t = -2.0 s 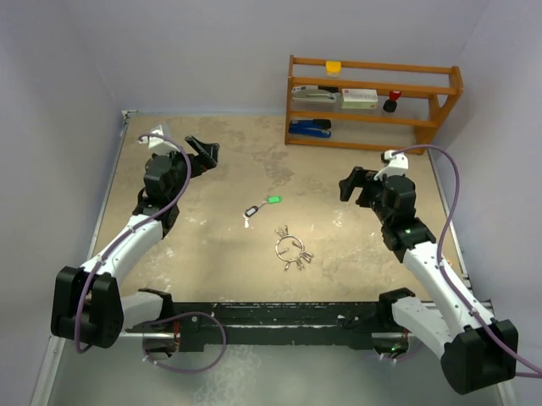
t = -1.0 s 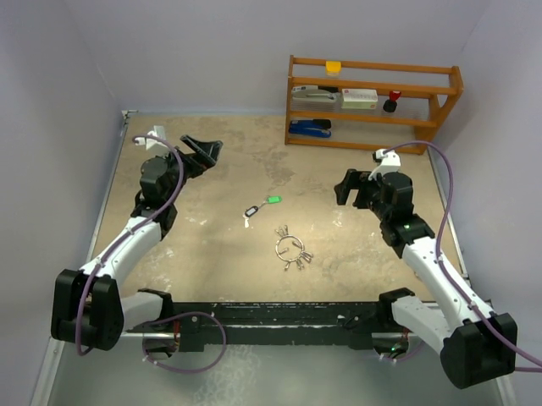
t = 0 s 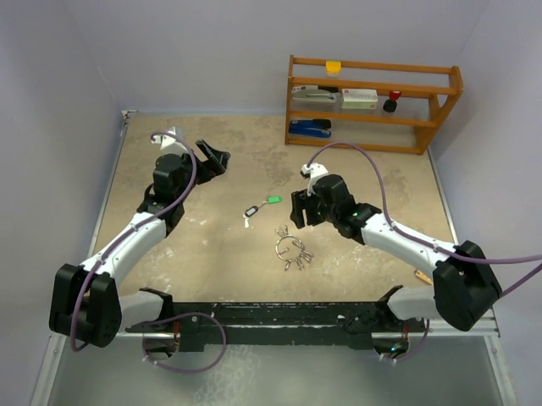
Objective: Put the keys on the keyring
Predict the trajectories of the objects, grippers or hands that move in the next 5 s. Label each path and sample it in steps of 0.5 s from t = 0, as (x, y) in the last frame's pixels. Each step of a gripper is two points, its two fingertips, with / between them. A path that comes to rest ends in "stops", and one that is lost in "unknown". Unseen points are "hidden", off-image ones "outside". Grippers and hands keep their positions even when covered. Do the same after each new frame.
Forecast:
key with green tag: (270, 201) (270, 201) (270, 201) (270, 201) (270, 201) (270, 201) hidden hidden (271, 201) (288, 206) (312, 214)
robot's left gripper: (207, 162)/(228, 154) (206, 163)/(228, 156) (207, 166)/(229, 158) (210, 176)/(232, 169) (195, 177)/(218, 168) (193, 179)/(217, 170) (194, 180)/(217, 170) (193, 180)/(217, 170) (194, 180)/(217, 171) (194, 180)/(218, 171) (206, 179)/(228, 173)
robot's right gripper: (291, 216)/(309, 209) (290, 226)/(299, 221) (290, 228)/(300, 222) (285, 221)/(298, 214) (263, 207)/(271, 202) (260, 197)/(265, 195) (262, 197)/(267, 195) (264, 198)/(268, 196) (269, 195)/(269, 195) (283, 191)/(283, 191) (314, 194)/(314, 194)

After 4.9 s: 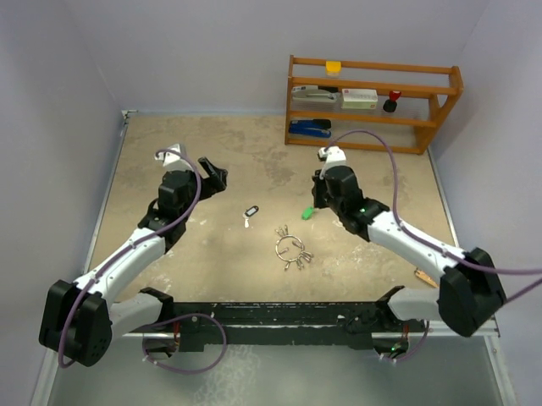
key with green tag: (310, 211) (317, 221) (316, 222) (316, 222) (316, 222) (317, 222) hidden hidden (329, 213) (329, 216) (329, 218)
robot's left gripper: (203, 178)/(225, 171) (230, 192)/(251, 190) (245, 209)/(267, 211) (243, 208)/(265, 211) (242, 208)/(264, 210) (242, 208)/(264, 210) (241, 208)/(263, 210) (242, 216)/(263, 219) (264, 236)/(269, 239) (274, 240)/(278, 243) (277, 244)/(282, 250)
robot's right gripper: (312, 190)/(313, 190) (320, 211)/(321, 211) (317, 221)/(323, 220) (320, 218)/(325, 218) (317, 216)/(322, 217) (320, 217)/(322, 217) (322, 218)/(322, 218) (329, 198)/(329, 198) (330, 205)/(330, 205) (332, 209)/(332, 209) (331, 212)/(331, 212)

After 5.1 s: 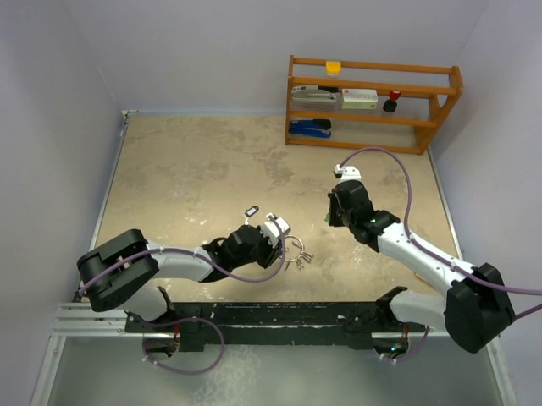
key with green tag: (329, 218) (329, 219) (330, 220) (330, 220) (330, 221) (327, 224) (313, 236) (308, 240) (308, 240) (308, 240) (306, 244)
robot's left gripper: (278, 245)/(283, 251) (281, 247)/(285, 253) (282, 248)/(285, 253) (282, 250)/(283, 251) (283, 247)/(283, 248) (281, 237)/(281, 238) (290, 238)/(290, 239) stops
robot's right gripper: (331, 212)/(331, 212) (331, 214)/(331, 214) (332, 215)/(332, 215) (332, 214)/(332, 214) (331, 215)/(331, 215) (328, 219)/(328, 219) (313, 231)/(313, 231) (308, 234)/(308, 234) (308, 234)/(308, 234) (307, 234)/(307, 234) (304, 238)/(304, 238)

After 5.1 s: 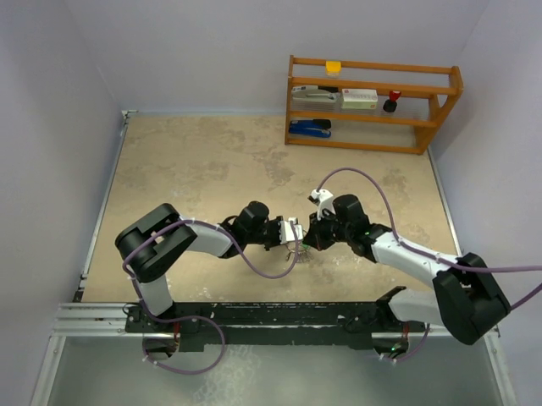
key with green tag: (306, 245) (304, 243) (305, 231) (307, 238) (307, 250) (301, 261) (298, 262) (297, 263) (298, 260) (299, 256) (299, 252)
robot's right gripper: (303, 240)/(303, 240) (299, 240)/(299, 240) (305, 227)/(305, 227) (311, 229)/(311, 229) (306, 244)/(306, 244) (301, 262)/(301, 262) (296, 260)/(296, 260) (294, 256)/(294, 256) (296, 254)/(296, 254) (296, 247)/(296, 247) (296, 241)/(296, 241)

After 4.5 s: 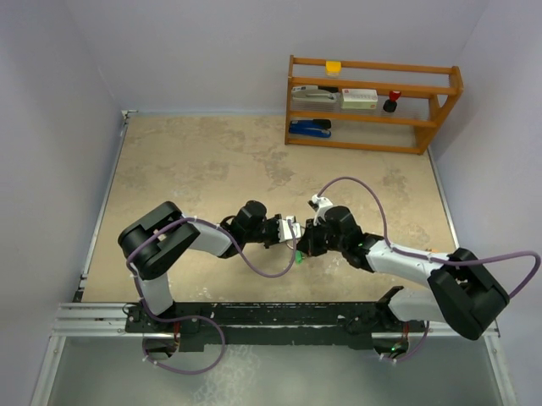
key with green tag: (299, 255) (299, 252) (298, 249) (299, 246) (300, 244) (300, 243) (301, 241) (301, 240) stops
robot's right gripper: (296, 246)/(296, 246) (296, 240)/(296, 240) (297, 239)/(297, 239) (293, 233)/(293, 233) (293, 232)/(293, 232) (294, 234)/(294, 234) (296, 232)/(296, 232) (296, 231)/(296, 231) stops

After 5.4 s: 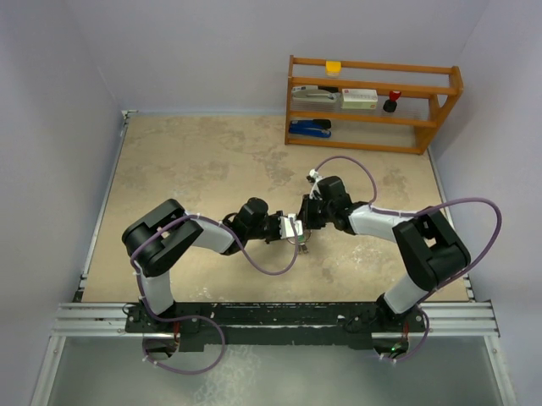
robot's right gripper: (293, 226)/(293, 226) (293, 226)/(293, 226) (294, 224)/(294, 224) (295, 222)/(295, 222) (296, 218)/(296, 218) (296, 217)/(296, 217) (302, 218)/(302, 218) (304, 220)/(304, 220) (306, 217)/(306, 217) (303, 220)/(303, 220) (300, 222)/(300, 222)

